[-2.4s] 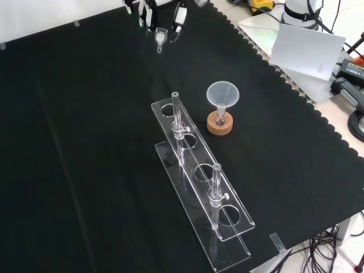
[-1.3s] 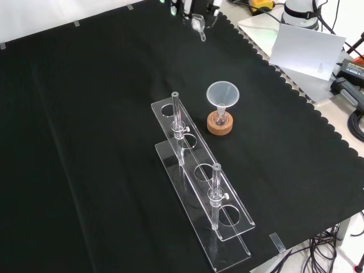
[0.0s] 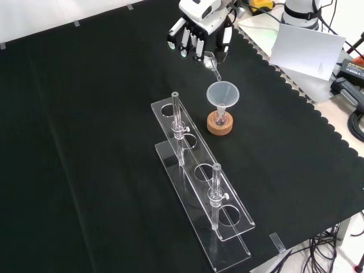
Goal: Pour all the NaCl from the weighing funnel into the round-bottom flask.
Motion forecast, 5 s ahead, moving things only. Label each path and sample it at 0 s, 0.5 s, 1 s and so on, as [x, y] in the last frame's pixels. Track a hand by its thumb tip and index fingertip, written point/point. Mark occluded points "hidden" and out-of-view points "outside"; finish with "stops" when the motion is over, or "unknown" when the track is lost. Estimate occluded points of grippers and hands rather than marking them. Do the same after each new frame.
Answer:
clear glass weighing funnel: [211, 64] [210, 63] [209, 64] [209, 64] [210, 64] [211, 65] [210, 67] [207, 69] [203, 70] stops
five-fingered robot hand: [219, 60]/[198, 61] [217, 60]/[197, 61] [216, 59]/[196, 61] [215, 58]/[195, 63] [215, 58]/[197, 64] [216, 59]/[200, 66] [214, 60]/[199, 68] [210, 61]/[196, 70] [205, 62]/[191, 71] stops

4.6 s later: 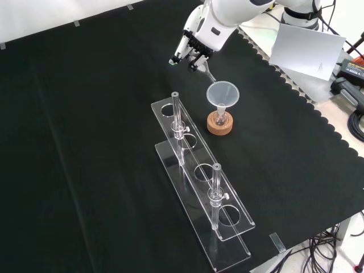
clear glass weighing funnel: [203, 68] [203, 68] [204, 68] [207, 69] [207, 69] [208, 68] [210, 68] [211, 69] [210, 70] stops
five-fingered robot hand: [205, 61]/[192, 69] [205, 60]/[192, 69] [206, 61]/[193, 69] [209, 62]/[195, 70] [208, 62]/[195, 70] [210, 61]/[197, 69] [211, 61]/[199, 69] [212, 61]/[201, 69] [211, 63]/[200, 71] stops

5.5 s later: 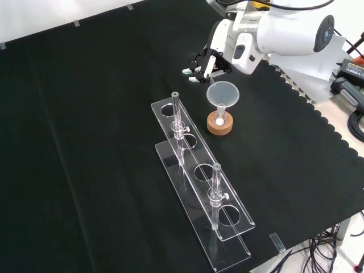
clear glass weighing funnel: [208, 73] [209, 73] [210, 73] [211, 72] [214, 73] [218, 72] [219, 71] [217, 70] [214, 71] [203, 68] [187, 62]
five-fingered robot hand: [209, 66]/[200, 75] [211, 66]/[201, 74] [212, 66]/[202, 74] [213, 66]/[204, 74] [216, 66]/[207, 75] [220, 65]/[211, 74] [221, 64]/[212, 73] [219, 63]/[210, 73] [216, 64]/[206, 72] [205, 61]/[194, 68] [189, 54]/[177, 60]

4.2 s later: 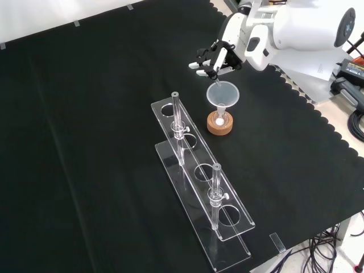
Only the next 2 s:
clear glass weighing funnel: [213, 72] [196, 66] [180, 60] [164, 53] [150, 47]
five-fingered robot hand: [214, 64]/[205, 72] [199, 58]/[187, 65] [183, 52]/[170, 57] [167, 46]/[153, 49] [156, 39]/[139, 41]

